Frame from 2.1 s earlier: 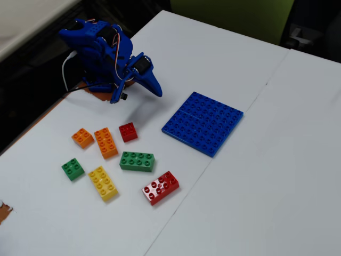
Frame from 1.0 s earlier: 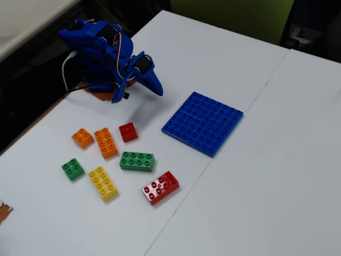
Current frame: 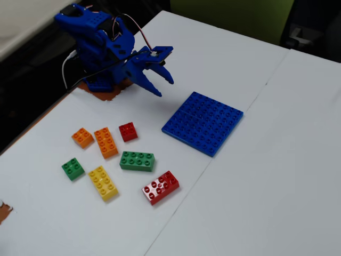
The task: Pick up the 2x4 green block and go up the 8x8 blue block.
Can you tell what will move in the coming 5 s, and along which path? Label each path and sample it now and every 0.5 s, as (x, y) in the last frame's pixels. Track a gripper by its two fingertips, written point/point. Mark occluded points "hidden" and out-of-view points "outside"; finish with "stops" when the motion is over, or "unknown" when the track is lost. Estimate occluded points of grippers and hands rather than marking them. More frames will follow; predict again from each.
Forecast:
green 2x4 block: (137, 161) (137, 161) (137, 161) (137, 161) (150, 141) (166, 115) (189, 91) (201, 94) (198, 96) stops
gripper: (163, 98)/(174, 87) (144, 121)/(151, 109) (131, 153)/(140, 136) (129, 172)/(141, 155) (135, 176)/(142, 166) (139, 143)/(149, 135) (189, 97)/(199, 89) (200, 107)/(208, 98) (195, 106)/(203, 98) stops

